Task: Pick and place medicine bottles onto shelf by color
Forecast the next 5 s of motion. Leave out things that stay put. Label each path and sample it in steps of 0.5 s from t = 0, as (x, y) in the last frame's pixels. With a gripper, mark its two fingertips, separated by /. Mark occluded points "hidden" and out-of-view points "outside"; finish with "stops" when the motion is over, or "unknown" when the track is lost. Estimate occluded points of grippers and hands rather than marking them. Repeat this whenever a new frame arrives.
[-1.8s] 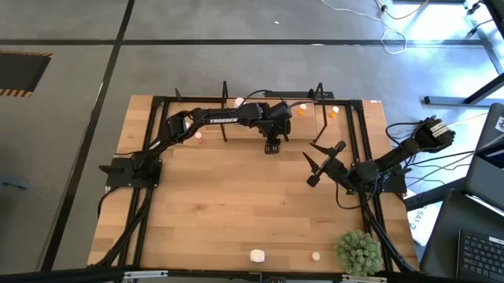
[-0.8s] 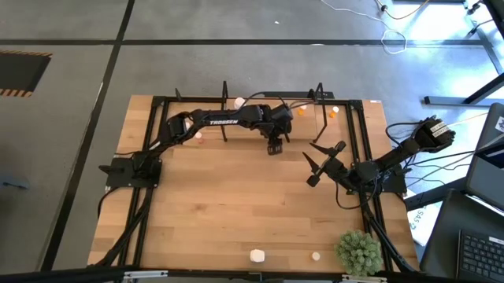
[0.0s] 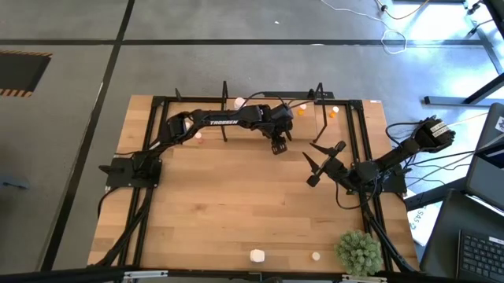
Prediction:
robot's left gripper: (281, 133)/(284, 142) (282, 131)/(285, 140) (282, 133)/(285, 142) (284, 135)/(286, 144) (282, 134)/(285, 143) (283, 136)/(286, 144) (282, 133)/(285, 141) (282, 130)/(284, 138) (285, 135)/(287, 144) (268, 131)/(269, 140) (260, 122)/(261, 131)

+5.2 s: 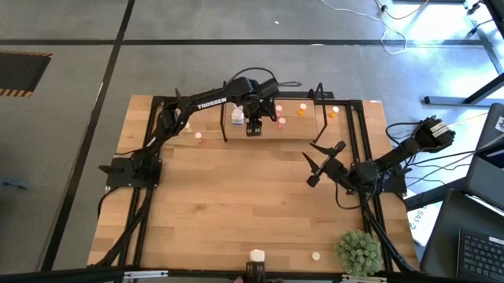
robot's left gripper: (258, 118)/(258, 127) (257, 118)/(257, 127) (257, 118)/(257, 126) (257, 120)/(257, 129) (258, 122)/(258, 130) (260, 124)/(260, 129) (260, 126)/(260, 130) (269, 125)/(269, 128) stops

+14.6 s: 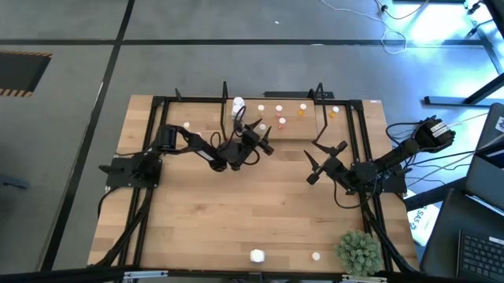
robot's left gripper: (261, 118)/(270, 125) (256, 127)/(264, 135) (254, 143)/(259, 151) (258, 147)/(260, 153) (261, 146)/(261, 146) (262, 141)/(262, 141) stops
robot's right gripper: (304, 150)/(311, 142) (304, 150)/(311, 142) (304, 150)/(311, 142) (304, 150)/(311, 142) (304, 150)/(311, 142) (303, 151)/(311, 143) (303, 151)/(310, 143) (303, 151)/(310, 143) (296, 164)/(300, 154) (293, 174)/(296, 163) (288, 183)/(288, 173)

